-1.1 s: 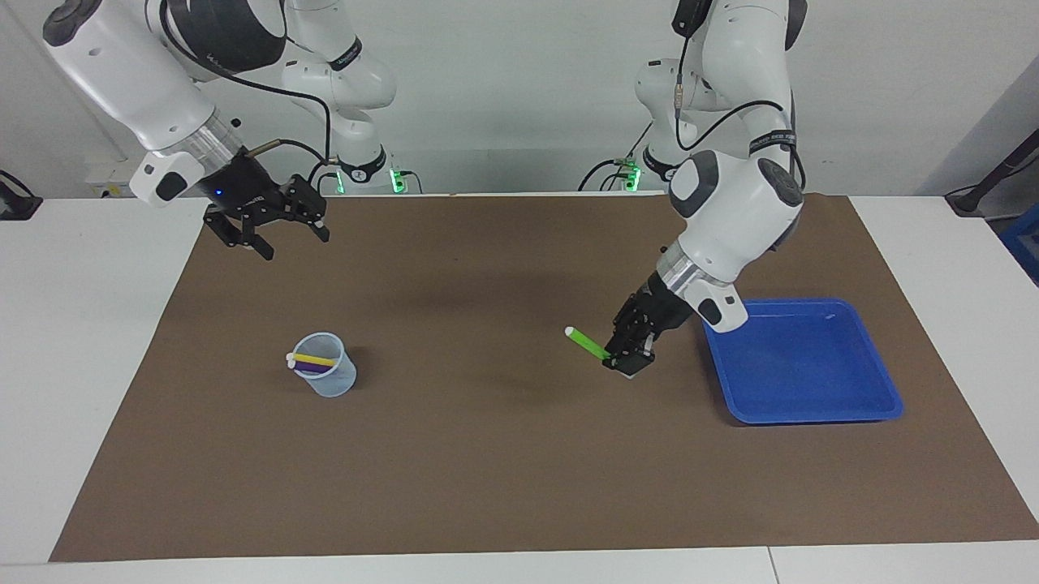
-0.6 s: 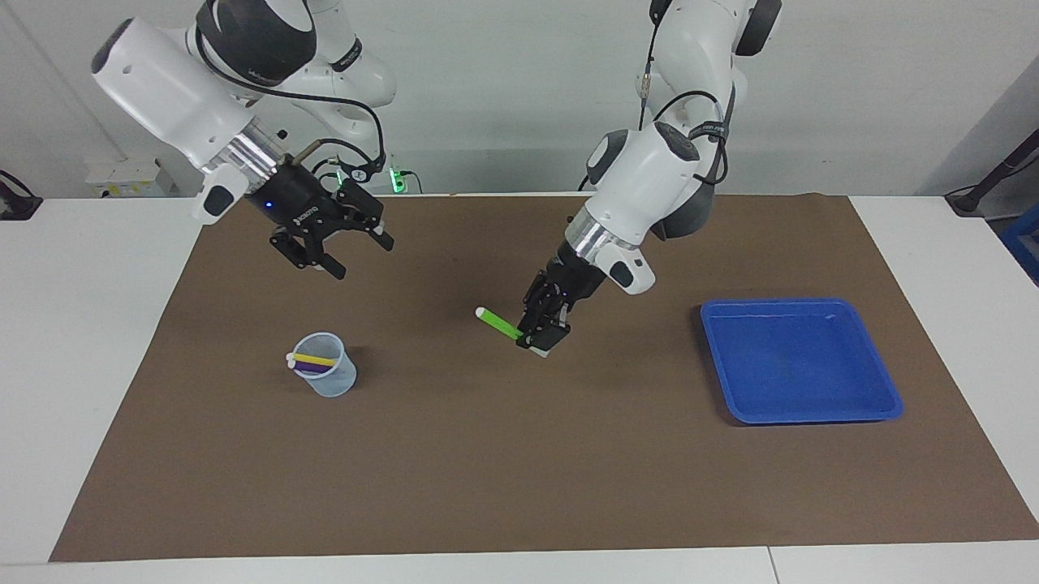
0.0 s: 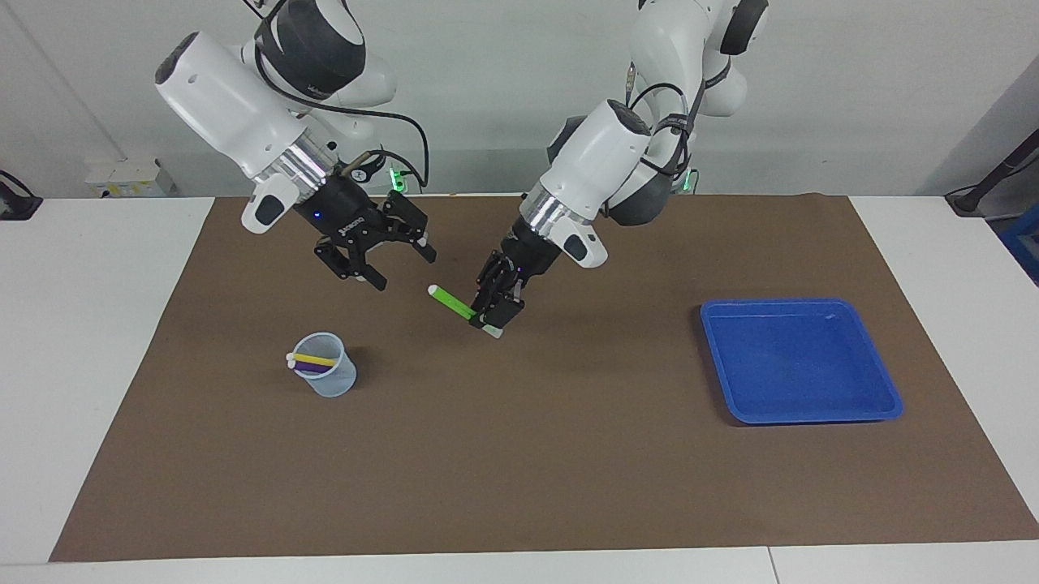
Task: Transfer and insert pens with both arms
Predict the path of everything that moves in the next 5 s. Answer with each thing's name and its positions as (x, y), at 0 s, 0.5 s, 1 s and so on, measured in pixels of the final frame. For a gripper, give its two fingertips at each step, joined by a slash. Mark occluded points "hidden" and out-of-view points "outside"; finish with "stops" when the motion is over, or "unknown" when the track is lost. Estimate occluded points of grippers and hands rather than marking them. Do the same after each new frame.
green pen: (466, 311) (454, 307) (449, 304) (446, 302) (447, 304) (438, 305) (409, 307) (366, 316) (330, 320) (322, 341) (320, 359)
robot's left gripper: (473, 330)/(471, 321) (460, 323)/(459, 314) (456, 322)/(454, 313) (453, 321)/(452, 313) (453, 322)/(452, 314) (451, 321)/(449, 313) (442, 316)/(442, 311) (451, 325)/(447, 302) (522, 352)/(512, 324) (661, 363)/(656, 332) (725, 299)/(729, 272)
robot's right gripper: (386, 285)/(431, 259) (407, 291)/(443, 271) (413, 293)/(442, 278) (423, 293)/(443, 283) (428, 292)/(437, 287) (425, 291)/(434, 286) (377, 298)/(388, 294) (348, 302)/(359, 299) (308, 302)/(320, 300) (295, 318)/(306, 316) (298, 346)/(321, 341)

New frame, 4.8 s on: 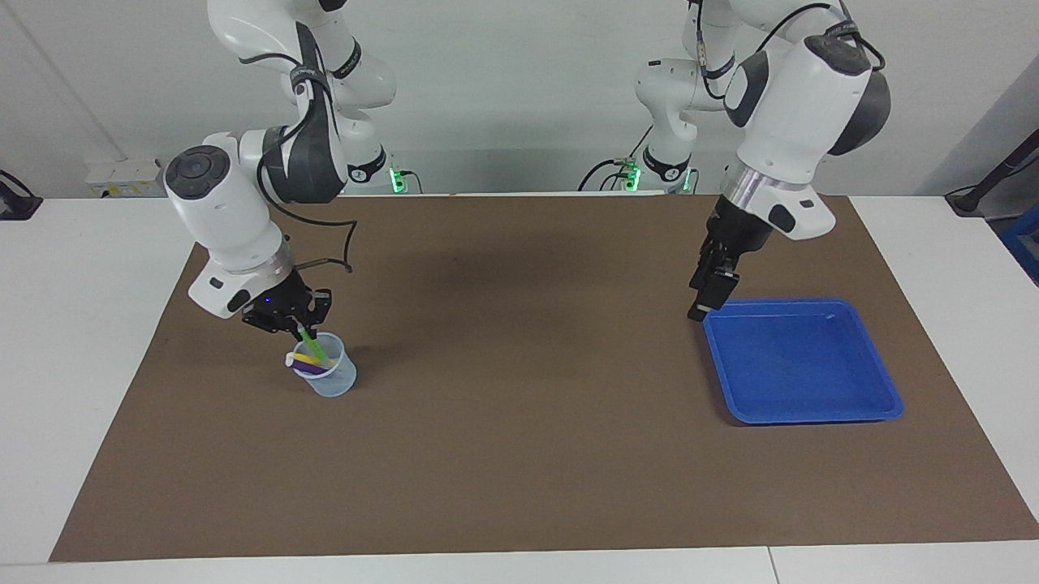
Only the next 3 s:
robot's left gripper: (697, 318)/(697, 289) (752, 290)/(766, 265) (760, 264)/(796, 236) (761, 231)/(810, 212) (781, 206)/(833, 191) (778, 209)/(830, 196) (768, 219)/(820, 213)
robot's right gripper: (302, 337)/(313, 335) (268, 331)/(316, 322) (208, 260)/(270, 255) (229, 260)/(289, 254) stops

